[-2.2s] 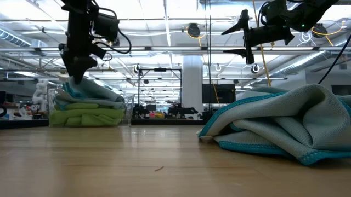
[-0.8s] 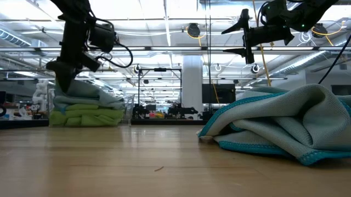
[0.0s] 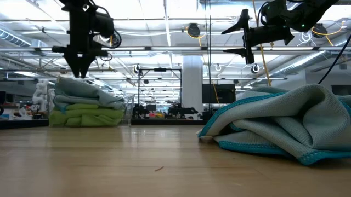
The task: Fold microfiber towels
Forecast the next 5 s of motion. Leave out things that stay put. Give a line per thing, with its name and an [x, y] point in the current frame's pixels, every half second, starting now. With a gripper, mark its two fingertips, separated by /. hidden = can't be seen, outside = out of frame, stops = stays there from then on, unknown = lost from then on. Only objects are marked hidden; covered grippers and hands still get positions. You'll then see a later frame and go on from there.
gray teal-trimmed towel with white tag: [288, 124] [288, 124] [288, 124] [288, 124] [288, 124] [288, 124] [288, 124] [286, 123] [263, 116] [218, 106] [195, 102]
robot's left gripper: [78, 78]/[85, 78] [72, 98]/[72, 98] [93, 82]/[94, 82] [137, 59]/[139, 57] [174, 71]/[178, 62] [203, 115]/[208, 105] [201, 123]/[206, 117] [205, 134]/[207, 132] [204, 99]/[204, 99] [184, 44]/[184, 44] [178, 42]/[178, 41]
robot's right gripper: [221, 34]/[223, 50] [221, 34]/[223, 50] [221, 35]/[223, 50] [222, 22]/[226, 40] [232, 19]/[240, 38] [240, 22]/[249, 42] [240, 23]/[249, 43] [241, 24]/[249, 44] [242, 28]/[250, 47] [226, 18]/[231, 41] [193, 20]/[196, 41]

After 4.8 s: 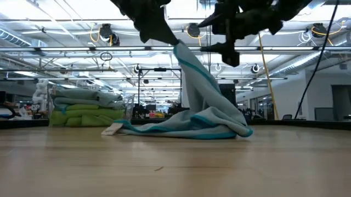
gray teal-trimmed towel with white tag: [200, 106] [188, 97] [190, 91] [194, 85] [210, 84] [212, 86] [212, 86] [213, 87] [213, 87] [211, 83] [195, 73]
robot's left gripper: [177, 45]/[177, 45] [187, 26]/[187, 26] [190, 15]/[190, 15] [192, 3]/outside outside [206, 6]/outside [206, 14]/[209, 12] outside [202, 11]/[206, 4] [206, 18]/[207, 17] outside
robot's right gripper: [201, 26]/[203, 47] [193, 16]/[198, 32] [196, 30]/[201, 38] [200, 24]/[200, 25] [215, 16]/[215, 16] [214, 17]/[214, 17] [214, 18]/[214, 18] [213, 17]/[215, 21] [214, 19]/[214, 19] [214, 17]/[214, 17] [216, 16]/[216, 22]

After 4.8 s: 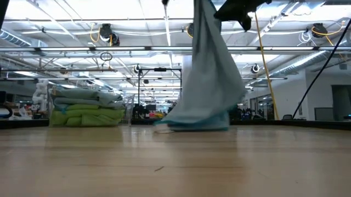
gray teal-trimmed towel with white tag: [207, 77] [175, 68] [177, 69] [179, 71] [180, 71] [180, 71] [179, 71] [178, 71] [175, 72] [179, 63] [196, 62]
robot's right gripper: [214, 18]/[215, 20] [221, 32]/[220, 42] [217, 20]/[216, 35] [202, 48]/[204, 58] [187, 75]/[190, 82] [179, 76]/[184, 79] [179, 76]/[184, 78] [179, 76]/[183, 77] [182, 74]/[182, 74] [216, 15]/[216, 15] outside

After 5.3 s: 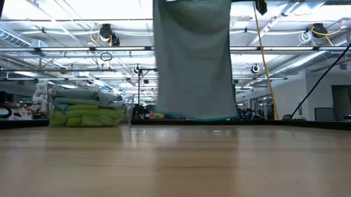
gray teal-trimmed towel with white tag: [194, 59] [197, 68] [207, 71] [198, 71] [204, 72] [209, 79] [213, 94] [215, 104] [207, 92] [199, 80] [193, 71]
robot's left gripper: outside [147, 17]/[147, 17] outside outside [146, 10]/[146, 10] [149, 12]/[149, 12] [139, 33]/[139, 33] [135, 45]/[135, 44] [155, 26]/[156, 26] [169, 7]/[169, 6] [163, 3]/[163, 3]
robot's right gripper: [230, 0]/[230, 0] [256, 15]/[256, 15] outside [227, 3]/[227, 3] [244, 1]/[244, 1] outside [331, 29]/[331, 29] [334, 53]/[334, 53] [261, 38]/[261, 38] [229, 22]/[229, 22] [223, 13]/[223, 13]

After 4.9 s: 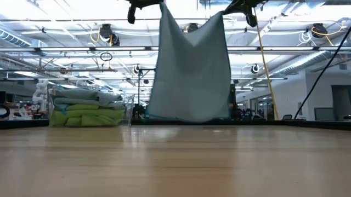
gray teal-trimmed towel with white tag: [192, 71] [196, 74] [198, 76] [199, 76] [201, 79] [197, 81] [201, 78] [213, 80] [208, 100] [198, 113] [200, 120]
robot's left gripper: [164, 2]/[165, 2] [162, 11]/[162, 11] [161, 8]/[161, 8] [162, 11]/[162, 11] [160, 7]/[160, 7] [159, 9]/[159, 9] [154, 5]/[154, 5] [137, 20]/[137, 20] [141, 56]/[142, 56] [137, 82]/[137, 81] [140, 88]/[141, 88]
robot's right gripper: [223, 15]/[223, 15] [228, 17]/[228, 17] [224, 16]/[224, 16] [231, 12]/[231, 12] [242, 11]/[242, 11] [222, 16]/[222, 16] outside [301, 28]/[301, 28] [287, 75]/[287, 75] [262, 100]/[262, 100] [259, 103]/[259, 103]

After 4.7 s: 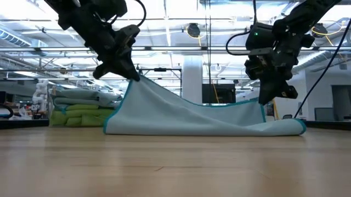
gray teal-trimmed towel with white tag: [197, 114] [201, 123] [204, 129] [204, 129] [204, 129] [204, 129] [205, 129] stops
robot's left gripper: [140, 81]/[140, 80] [141, 89]/[142, 88] [135, 90]/[144, 82] [103, 105]/[120, 95] [103, 129]/[124, 120] [101, 139]/[117, 134] [115, 135]/[116, 135] [113, 126]/[113, 126] [117, 124]/[117, 124] stops
robot's right gripper: [261, 101]/[261, 101] [255, 101]/[256, 102] [257, 95]/[264, 104] [264, 82]/[273, 92] [258, 81]/[268, 91] [246, 73]/[255, 85] [184, 67]/[190, 79] [147, 85]/[156, 100] [148, 103]/[155, 111] [148, 112]/[155, 115] [148, 124]/[157, 126]

